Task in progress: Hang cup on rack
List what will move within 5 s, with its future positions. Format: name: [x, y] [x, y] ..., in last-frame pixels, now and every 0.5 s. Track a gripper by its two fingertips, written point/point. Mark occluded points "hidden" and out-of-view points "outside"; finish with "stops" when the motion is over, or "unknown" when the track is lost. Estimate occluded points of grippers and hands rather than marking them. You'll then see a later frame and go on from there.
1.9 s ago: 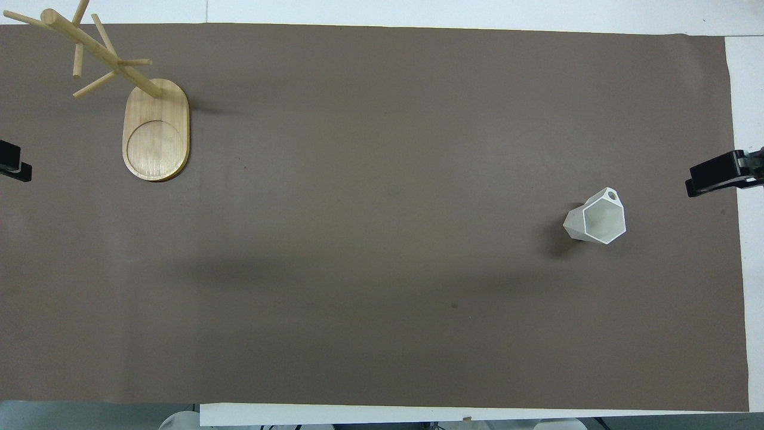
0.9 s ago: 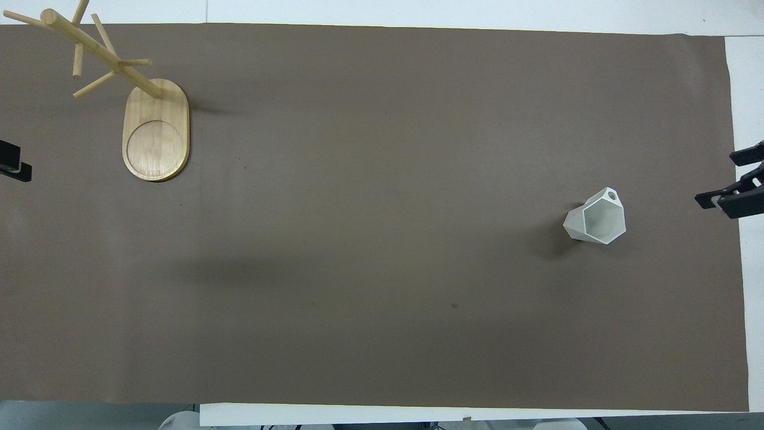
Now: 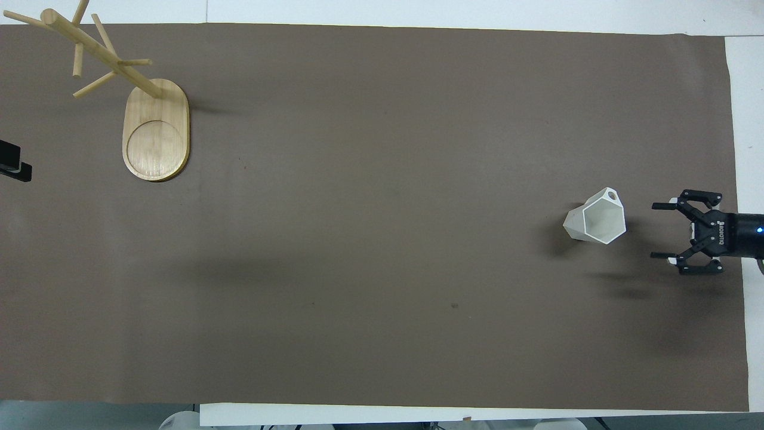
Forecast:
white faceted cup: [596, 217] [596, 217] [596, 217] [596, 217] [596, 217] [594, 217] [583, 206] [509, 154] [391, 144] [307, 167] [292, 177]
robot's left gripper: [17, 173]/outside [17, 173]/outside [17, 173]/outside [17, 173]/outside [17, 173]/outside [17, 173]/outside [17, 173]/outside [21, 187]/outside [112, 163]/[43, 173] [232, 162]/[171, 178] [269, 174]/[212, 190]
robot's right gripper: [649, 207]/[648, 252] [626, 215]/[623, 257] [609, 207]/[605, 248] [600, 201]/[595, 244] [593, 199]/[589, 242] [586, 201]/[581, 242] [572, 195]/[569, 232] [499, 141]/[499, 183] [380, 133]/[374, 176] [312, 153]/[301, 197] [294, 165]/[281, 208]

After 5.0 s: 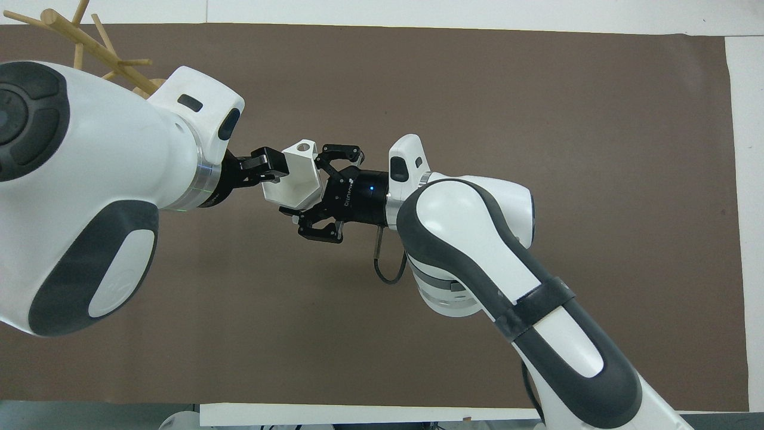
white faceted cup: [292, 177] [290, 171] [289, 171] [271, 155] [223, 111] [187, 83] [181, 77] [174, 73] [164, 76] [153, 80] [150, 82]
robot's left gripper: [269, 174]/[212, 190] [272, 182]/[237, 193] [267, 189]/[265, 190] [256, 180]/[253, 181] [196, 127]/[194, 128] [169, 99]/[168, 101] [171, 96]/[170, 98] [164, 91]/[163, 93] [156, 94]/[155, 96] [140, 99]/[140, 100] [148, 95]/[138, 119]
robot's right gripper: [294, 165]/[281, 208] [293, 159]/[279, 203] [289, 161]/[275, 206] [301, 148]/[284, 201] [377, 109]/[365, 162] [504, 115]/[503, 166] [561, 119]/[558, 168] [622, 111]/[601, 154] [709, 130]/[662, 160] [761, 178]/[694, 186] [763, 201]/[696, 205]

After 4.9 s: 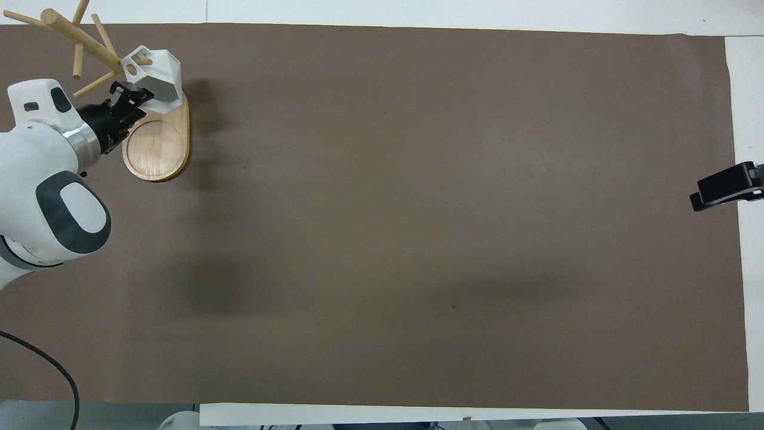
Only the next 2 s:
robot's left gripper: [141, 91]/[135, 106] [133, 120]/[105, 155] [80, 153]/[24, 175] [50, 169]/outside [53, 163]/outside

